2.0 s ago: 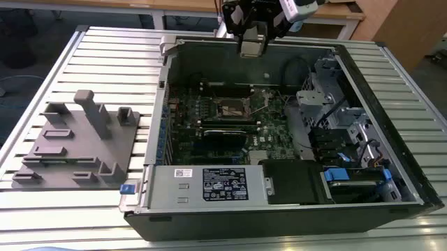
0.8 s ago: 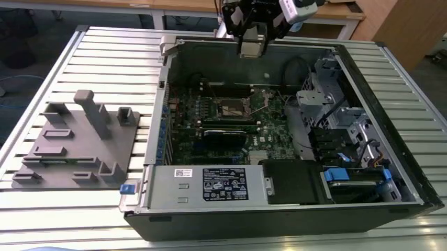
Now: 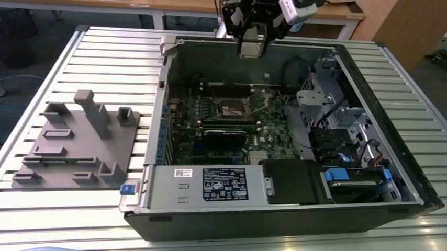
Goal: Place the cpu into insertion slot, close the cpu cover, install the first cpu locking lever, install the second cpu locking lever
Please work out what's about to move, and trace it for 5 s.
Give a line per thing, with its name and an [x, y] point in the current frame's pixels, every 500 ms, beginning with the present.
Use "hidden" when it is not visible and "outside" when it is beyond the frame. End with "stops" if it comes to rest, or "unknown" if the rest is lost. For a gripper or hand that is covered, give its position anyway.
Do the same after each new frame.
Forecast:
silver square CPU: [251, 50] [250, 52] [250, 52] [250, 53] [249, 53] [249, 54] [249, 55] [249, 57] stops

